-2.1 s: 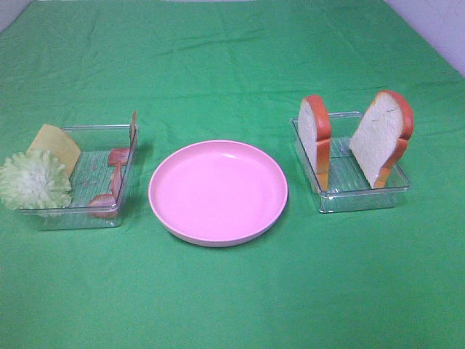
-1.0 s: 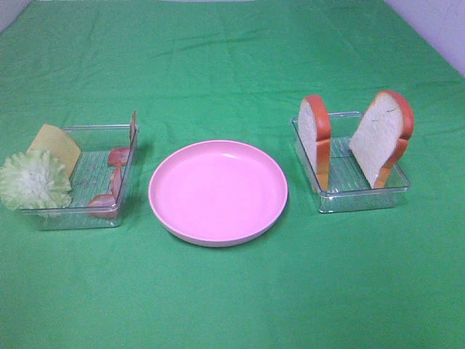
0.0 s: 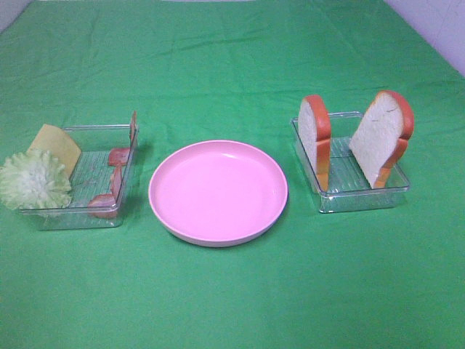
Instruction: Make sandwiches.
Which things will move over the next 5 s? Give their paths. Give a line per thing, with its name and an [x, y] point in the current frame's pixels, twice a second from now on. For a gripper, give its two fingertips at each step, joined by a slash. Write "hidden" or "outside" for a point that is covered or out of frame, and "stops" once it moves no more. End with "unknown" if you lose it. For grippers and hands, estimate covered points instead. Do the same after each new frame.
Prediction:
white bread slice: [315, 141] [315, 141] [315, 141] [315, 141] [315, 141] [315, 141] [315, 141] [315, 141] [317, 142] [324, 137] [321, 99]
right gripper: outside outside outside outside [443, 35]/[458, 45] [349, 37]/[405, 44] [289, 78]/[340, 78] [295, 102]/[341, 100] [300, 126]/[339, 123] [314, 127]/[336, 122] [313, 87]/[337, 83]

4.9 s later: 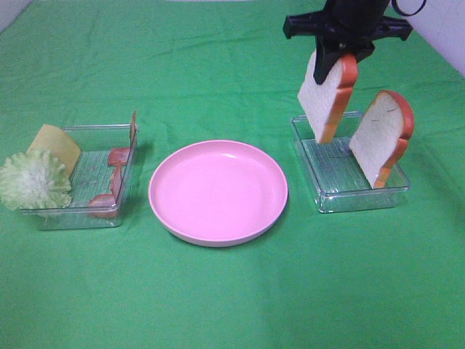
white bread slice: [328, 95] [281, 121] [232, 143] [206, 157] [199, 165] [200, 167] [202, 168] [203, 170] [204, 171] stops
right gripper: [319, 84]/[343, 79] [274, 107]/[295, 111] [230, 128]/[246, 139] [209, 143]/[221, 157] [203, 151]/[215, 166] outside outside outside outside outside outside

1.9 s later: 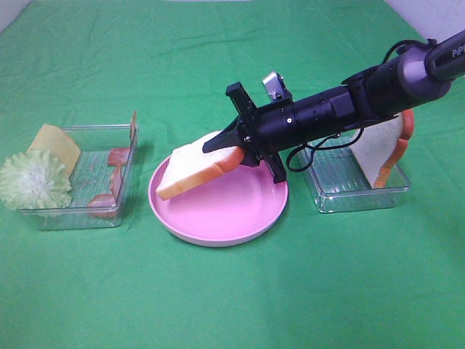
white bread slice: [199, 165] [200, 166] [201, 168] [202, 169] [204, 171] [205, 172] [206, 174] [207, 175] [208, 176] stops

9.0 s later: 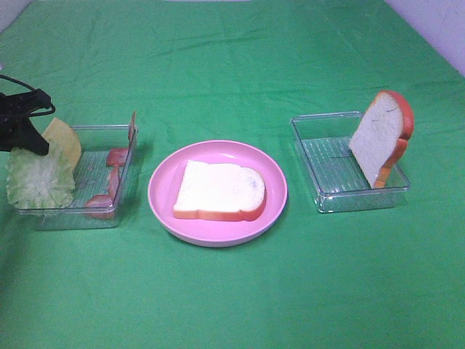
green lettuce leaf: [40, 177] [43, 174] [46, 170] [49, 166] [52, 163] [55, 159] [58, 155] [61, 151] [64, 148] [67, 144] [71, 140]
left gripper: [46, 154]/[48, 148] [48, 151]/[51, 145] [51, 149]/[54, 143] [54, 146]/[56, 140] [57, 143]/[59, 137] [59, 140]/[62, 134] [62, 137]/[65, 131] [65, 135]/[68, 128] [68, 132]/[70, 125] [70, 129]/[73, 123] [73, 126]/[76, 120]

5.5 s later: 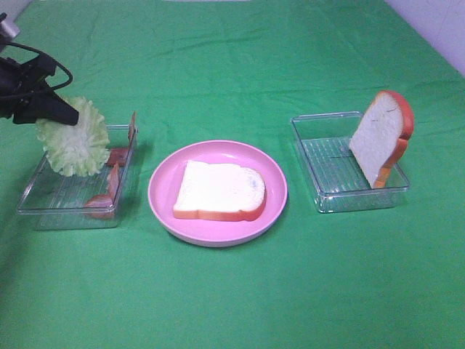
green lettuce leaf: [73, 137] [65, 147] [56, 158] [47, 168] [39, 179] [40, 179] [43, 177] [45, 159] [77, 98] [159, 87] [230, 117]
left gripper: [76, 124]/[78, 117] [70, 133]/[72, 127] [64, 143]/[66, 137] [58, 153]/[60, 147] [52, 163]/[54, 156] [50, 168]/[53, 162] [42, 172]/[47, 165] [47, 157]/[50, 150] [76, 96]/[80, 89] [161, 85]/[165, 78] [235, 116]/[238, 108]

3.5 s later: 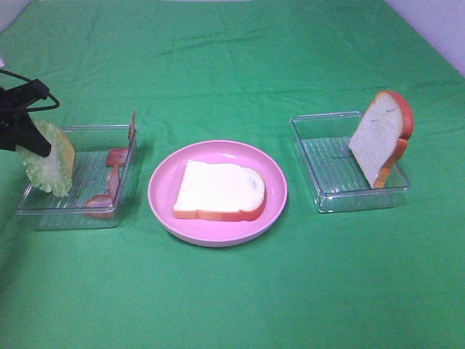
green lettuce leaf: [45, 158] [79, 94] [166, 87] [233, 123] [246, 166] [240, 180] [231, 180] [222, 180] [220, 178] [216, 181] [216, 181]
left gripper: [47, 156]/[50, 149] [79, 92]/[82, 85] [168, 85]/[171, 77] [238, 121]/[241, 114] [244, 165]/[247, 158] [232, 178]/[235, 173] [221, 179]/[225, 173] [210, 178]/[215, 173] [190, 160]/[221, 155] [181, 109]/[218, 103] [115, 77]/[159, 75]

